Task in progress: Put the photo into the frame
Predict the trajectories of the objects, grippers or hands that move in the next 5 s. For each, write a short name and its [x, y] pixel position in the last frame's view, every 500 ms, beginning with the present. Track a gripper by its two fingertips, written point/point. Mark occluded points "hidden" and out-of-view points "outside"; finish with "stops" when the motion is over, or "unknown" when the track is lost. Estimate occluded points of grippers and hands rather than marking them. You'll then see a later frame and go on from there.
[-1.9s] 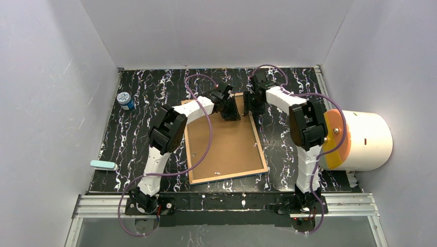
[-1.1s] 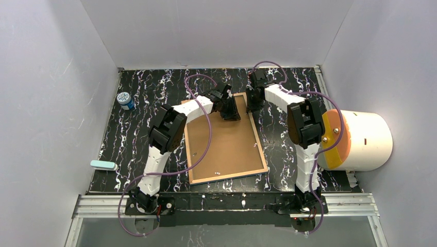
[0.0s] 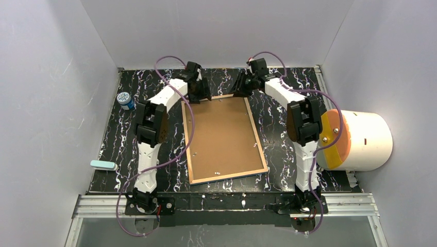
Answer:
robot's left gripper: [202, 103]/[211, 99] [202, 98]/[212, 95] [204, 97]/[211, 96] [205, 97]/[210, 96] [205, 97]/[210, 95] [205, 97]/[210, 95] [205, 97]/[210, 95] [205, 97]/[210, 96] [205, 97]/[210, 95] [191, 98]/[200, 93] [187, 115]/[193, 111]
robot's right gripper: [229, 93]/[234, 95] [219, 101]/[223, 104] [216, 98]/[221, 100] [216, 97]/[221, 98] [216, 97]/[221, 98] [216, 97]/[221, 98] [218, 98]/[223, 99] [219, 98]/[223, 99] [218, 96]/[224, 98] [225, 91]/[231, 94] [207, 112]/[211, 114]

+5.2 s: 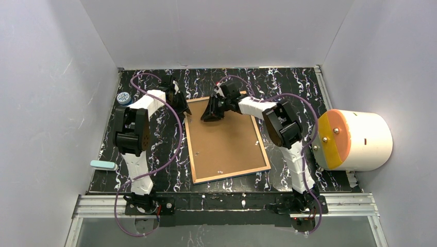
robot's left gripper: [187, 116]/[191, 114] [185, 119]/[188, 117] [186, 120]/[187, 120] [186, 120]/[187, 120] [186, 120]/[187, 119] [184, 115]/[187, 114] [186, 116]/[187, 115] [186, 116]/[187, 115] [186, 116]/[187, 115] [186, 116]/[187, 115] [178, 115]/[190, 109]
robot's right gripper: [202, 118]/[205, 120] [196, 121]/[198, 121] [192, 118]/[193, 118] [190, 118]/[190, 118] [190, 119]/[190, 119] [192, 119]/[192, 119] [191, 120]/[191, 120] [190, 120]/[190, 120] [189, 120]/[189, 120] [190, 119]/[192, 119] [210, 127]/[217, 130]

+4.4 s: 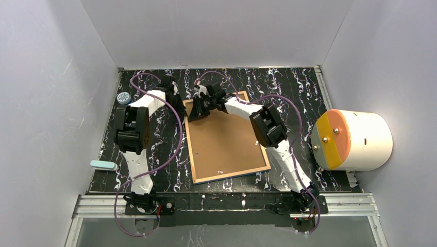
wooden picture frame: [223, 135] [223, 135] [223, 135] [223, 135] [223, 135] [223, 135] [223, 135] [224, 127] stops
robot's left gripper: [186, 116]/[187, 115] [178, 114]/[190, 108] [183, 136]/[187, 134] [187, 144]/[191, 142] [189, 146]/[191, 145] [190, 145]/[192, 144] [189, 140]/[192, 138] [192, 127]/[194, 126] [182, 134]/[191, 129] [189, 149]/[194, 146] [192, 150]/[194, 148]
robot's right gripper: [189, 119]/[191, 119] [209, 124]/[216, 127] [200, 153]/[206, 155] [195, 151]/[199, 153] [191, 151]/[194, 151] [190, 151]/[193, 152] [197, 138]/[203, 139] [219, 145]/[225, 146] [219, 154]/[225, 154] [217, 156]/[220, 156] [215, 156]/[218, 156]

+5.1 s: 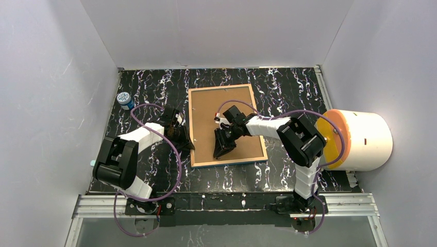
wooden picture frame: [225, 124] [225, 124] [225, 124] [225, 124] [222, 125] [217, 126] [213, 124] [213, 124] [213, 124] [216, 128] [220, 130]
robot's left gripper: [192, 149]/[194, 148] [192, 149]/[194, 148] [191, 149]/[194, 148] [184, 143]/[195, 139] [181, 149]/[195, 144] [180, 136]/[193, 132] [175, 122]/[192, 117] [168, 146]/[185, 137] [176, 164]/[192, 154] [179, 150]/[194, 142] [176, 141]/[191, 135]
robot's right gripper: [214, 156]/[217, 156] [215, 160]/[218, 160] [214, 149]/[220, 149] [250, 113]/[263, 118] [249, 131]/[262, 137] [234, 146]/[247, 151] [228, 138]/[242, 140] [244, 86]/[257, 89] [244, 94]/[256, 97] [253, 111]/[265, 114] [259, 131]/[273, 136]

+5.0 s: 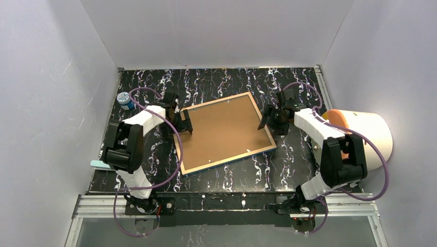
robot's left gripper: [176, 140]/[192, 133] [173, 139]/[184, 134] [174, 152]/[179, 149] [175, 153]/[178, 151] [175, 153]/[178, 151] [172, 146]/[179, 142] [172, 152]/[185, 145] [174, 148]/[187, 141] [177, 142]/[190, 136] [179, 125]/[191, 121] [190, 107]/[199, 103]
robot's right gripper: [259, 128]/[273, 134] [227, 120]/[236, 124] [187, 131]/[190, 133] [176, 132]/[180, 134] [175, 131]/[179, 133] [191, 106]/[200, 110] [262, 100]/[276, 107] [260, 121]/[274, 127] [258, 133]/[270, 140] [251, 152]/[263, 159] [235, 165]/[247, 171]

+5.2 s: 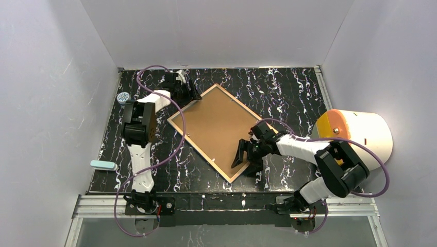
robot's left gripper: [194, 103]/[203, 99] [188, 106]/[201, 101] [173, 122]/[186, 115] [181, 134]/[187, 130] stops
robot's right gripper: [232, 166]/[245, 172] [238, 144]/[252, 148] [215, 124]/[224, 126] [204, 131]/[209, 132] [195, 134]/[199, 136] [188, 135]/[192, 136] [187, 135]/[192, 136] [190, 136]/[192, 136] stops

